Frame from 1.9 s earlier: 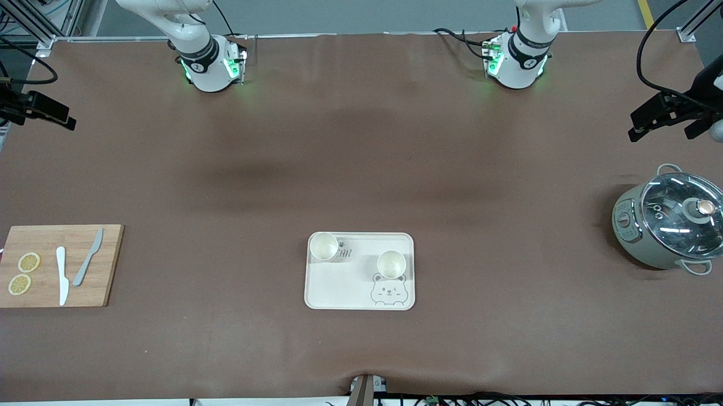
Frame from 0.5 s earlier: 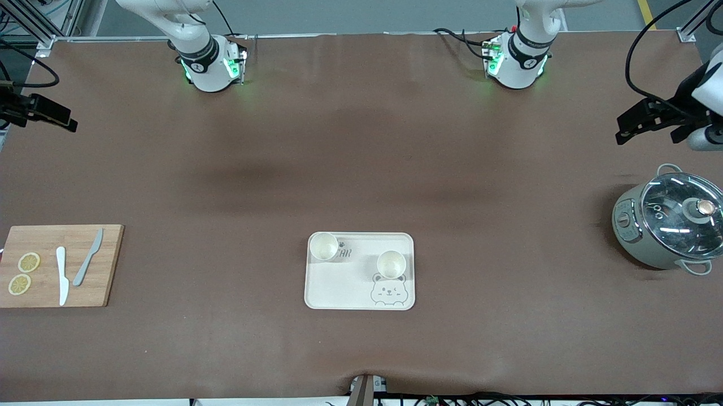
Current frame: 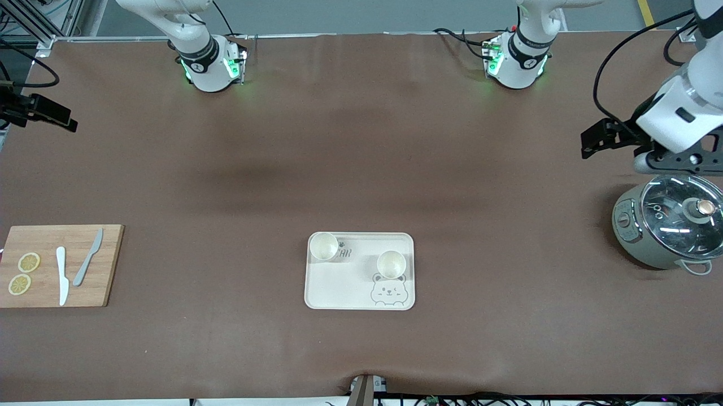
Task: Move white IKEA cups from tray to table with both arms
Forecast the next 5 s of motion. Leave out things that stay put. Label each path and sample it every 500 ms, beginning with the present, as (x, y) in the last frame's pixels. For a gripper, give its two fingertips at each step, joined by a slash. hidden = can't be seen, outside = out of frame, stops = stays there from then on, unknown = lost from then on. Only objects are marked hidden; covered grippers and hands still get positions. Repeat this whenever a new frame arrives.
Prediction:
white cup: (391, 265) (391, 265) (391, 265) (391, 265) (391, 265) (391, 265) (391, 265) (391, 265) (391, 265) (393, 267) (414, 274)
robot's left gripper: (585, 155)/(633, 157) (552, 173)/(598, 174) (508, 189)/(551, 189) (469, 212)/(508, 207) (442, 238)/(478, 231) (416, 255)/(450, 249) (402, 253)/(435, 249) (395, 265)/(426, 261) (394, 266)/(415, 264) (404, 267)/(405, 267) (415, 277)/(416, 276)
robot's right gripper: (28, 123)/(74, 127) (28, 123)/(74, 127) (27, 123)/(73, 128) (29, 124)/(75, 129) (30, 126)/(76, 130) (33, 128)/(78, 132) (35, 130)/(80, 134) (36, 131)/(81, 135) (43, 131)/(87, 135) (54, 139)/(96, 143) (61, 139)/(103, 143)

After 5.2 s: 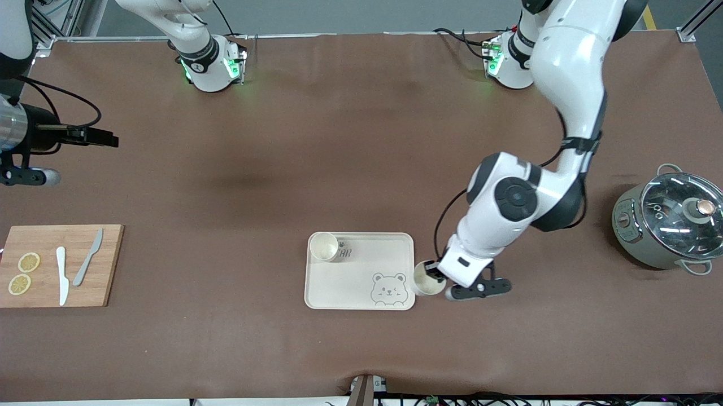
white cup: (428, 279) (496, 250) (529, 233) stops
white cup: (324, 247) (324, 247) (324, 247) (324, 247) (323, 248) (322, 248) (318, 248) (279, 236) (240, 223) (202, 205) (160, 193)
robot's left gripper: (441, 279)/(442, 279) (514, 252)/(515, 251) (539, 232)/(540, 231) (545, 238)/(546, 237) (539, 238)/(542, 237) (538, 245)/(563, 240) (562, 246)/(596, 240) (608, 238)/(645, 229) (629, 230)/(669, 220) (661, 180)/(707, 171) (650, 151)/(698, 144)
robot's right gripper: (78, 140)/(118, 142) (140, 173)/(175, 179) (212, 205)/(244, 215) (257, 222)/(285, 234) (284, 231)/(311, 245) (301, 237)/(321, 247) (312, 246)/(313, 246) (295, 240)/(296, 240) (238, 225)/(239, 225) (187, 201)/(188, 201) (143, 193)/(144, 193)

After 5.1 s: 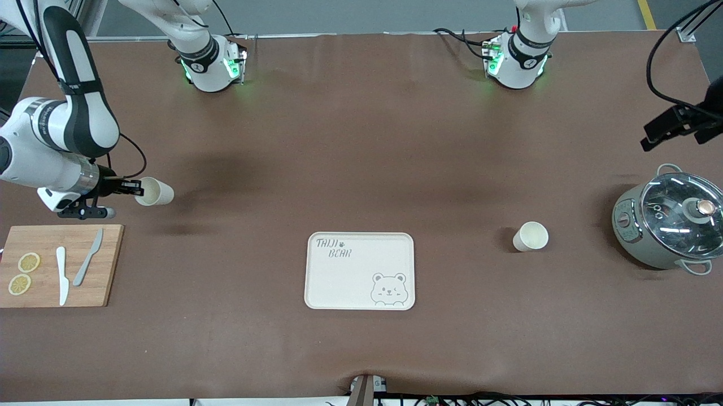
robot's left gripper: (646, 148)/(696, 141) (624, 119)/(675, 115) (617, 106)/(667, 103) (613, 110)/(663, 107) (613, 110)/(663, 107) (613, 110)/(663, 108) (613, 111)/(662, 108) stops
robot's right gripper: (141, 193)/(142, 192) (147, 188)/(148, 188) (146, 189)/(159, 188) (133, 184)/(160, 182) (90, 192)/(121, 189) (46, 196)/(86, 188) (53, 159)/(95, 162) (41, 127)/(85, 129) (40, 131)/(85, 135) (36, 136)/(82, 140) (35, 137)/(81, 140)

